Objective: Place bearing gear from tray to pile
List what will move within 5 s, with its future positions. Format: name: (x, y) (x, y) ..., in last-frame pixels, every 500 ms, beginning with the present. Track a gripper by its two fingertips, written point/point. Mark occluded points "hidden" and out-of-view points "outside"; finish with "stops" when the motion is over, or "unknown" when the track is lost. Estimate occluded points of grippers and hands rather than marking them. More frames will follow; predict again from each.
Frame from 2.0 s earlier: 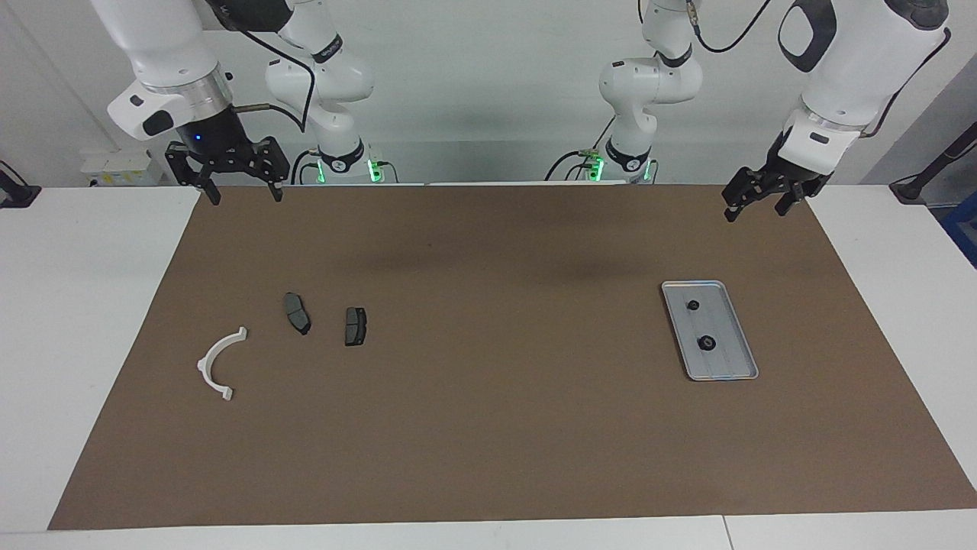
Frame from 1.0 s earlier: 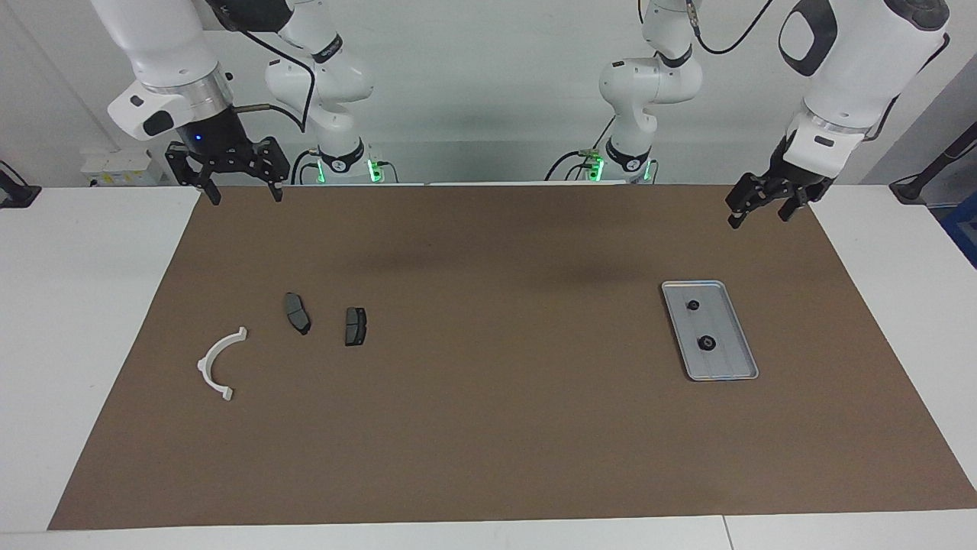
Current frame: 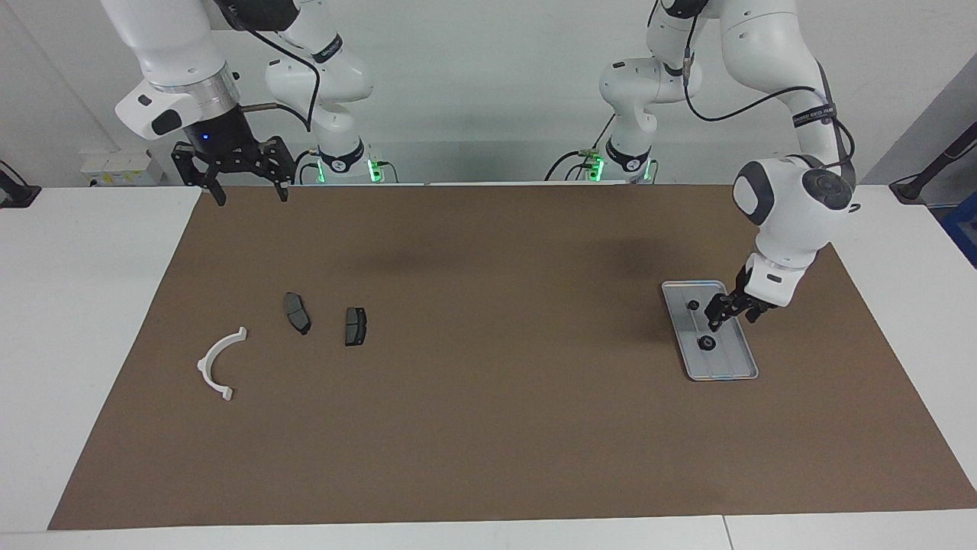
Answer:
larger black bearing gear: (705, 342) (705, 342) (705, 342) (705, 342) (705, 342) (701, 342) (642, 337) (560, 333) (515, 332) stops
robot's left gripper: (714, 335)/(747, 327) (709, 341)/(737, 335) (697, 350)/(724, 343) (698, 352)/(720, 347) (702, 351)/(716, 348) (702, 349)/(716, 345) (634, 343)/(647, 336) (528, 335)/(541, 328) (513, 343)/(526, 335) (514, 343)/(529, 334) (593, 335)/(629, 314)

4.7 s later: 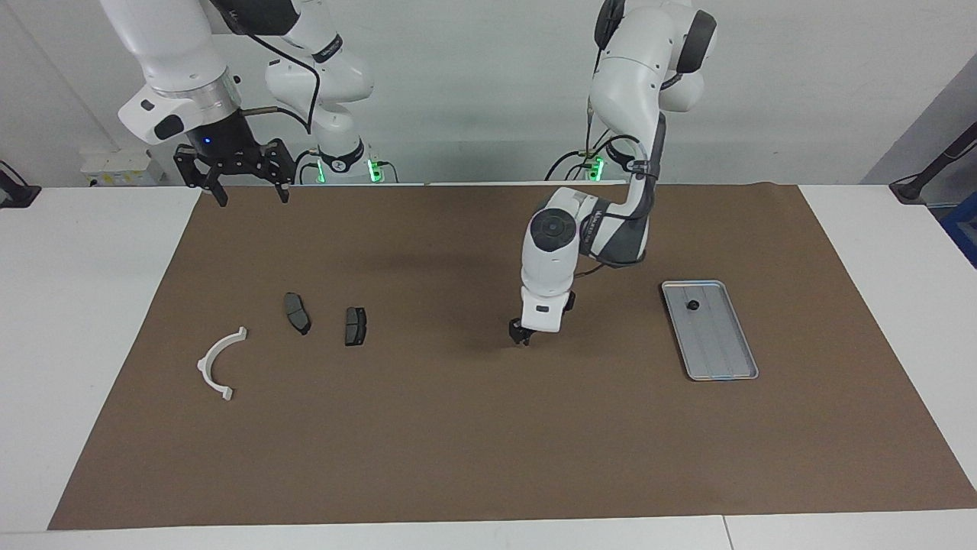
larger black bearing gear: (521, 332) (521, 332) (521, 332) (521, 332) (521, 332) (521, 332) (521, 332) (521, 332) (517, 332) (447, 334) (350, 341)
smaller black bearing gear: (692, 304) (692, 304) (692, 304) (692, 304) (692, 304) (692, 304) (692, 304) (692, 304) (692, 304) (690, 306) (672, 314)
robot's left gripper: (527, 344)/(555, 326) (663, 324)/(700, 308) (697, 313)/(731, 305) (686, 310)/(720, 304) (683, 310)/(713, 304) (690, 308)/(710, 304) (689, 309)/(709, 305) (688, 308)/(707, 304) (689, 308)/(703, 305) (690, 308)/(699, 306) (655, 322)/(663, 318)
robot's right gripper: (226, 201)/(282, 198) (260, 196)/(314, 198) (390, 229)/(436, 240) (464, 286)/(504, 301) (495, 320)/(533, 338) (505, 324)/(542, 340) (506, 326)/(541, 341) (514, 332)/(535, 341) (516, 335)/(530, 341) (426, 330)/(443, 334) (314, 353)/(334, 350)

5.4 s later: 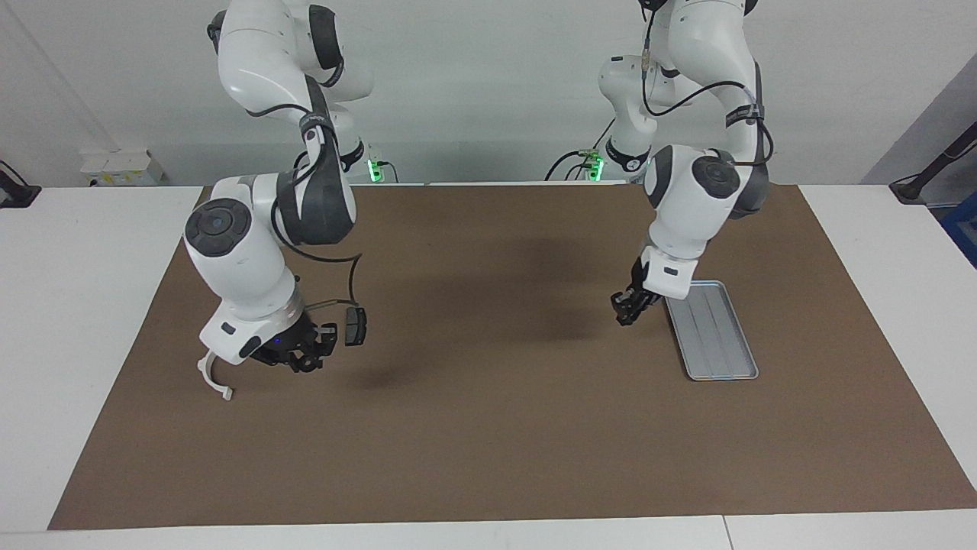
larger black bearing gear: (304, 364) (316, 394) (322, 399) stops
smaller black bearing gear: (624, 319) (536, 331) (540, 330) (540, 330) (540, 330) (540, 330) (540, 330) (540, 330) (540, 330) (532, 332) (439, 350)
robot's left gripper: (573, 328)/(582, 324) (535, 337)/(544, 333) (544, 340)/(563, 329) (647, 307)/(679, 284) (719, 269)/(756, 252) (733, 243)/(772, 229) stops
robot's right gripper: (298, 382)/(316, 378) (308, 402)/(326, 399) (312, 403)/(329, 400) (323, 375)/(365, 370) (444, 291)/(488, 301) (503, 284)/(542, 299) (511, 299)/(547, 317) (521, 314)/(557, 332) (531, 326)/(553, 338) (536, 331)/(545, 336) (434, 348)/(446, 351)

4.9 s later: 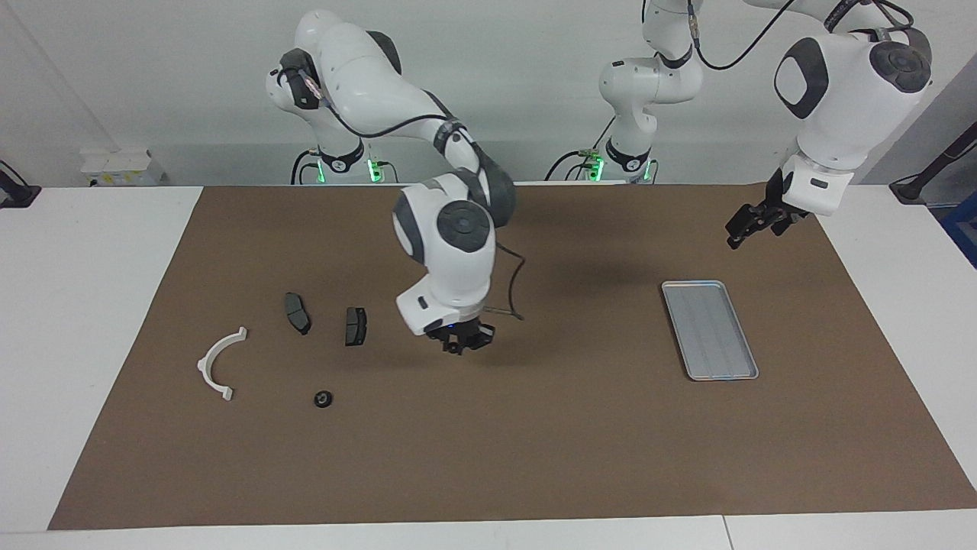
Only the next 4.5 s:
smaller black bearing gear: (455, 347) (297, 376) (276, 397) stops
robot's right gripper: (451, 347)/(462, 350) (293, 377)/(307, 376) (268, 400)/(281, 398) (264, 402)/(276, 399) (266, 403)/(279, 401) (262, 375)/(311, 365) (229, 287)/(286, 278) (213, 221)/(271, 214) (206, 201)/(265, 196) (213, 198)/(270, 192)

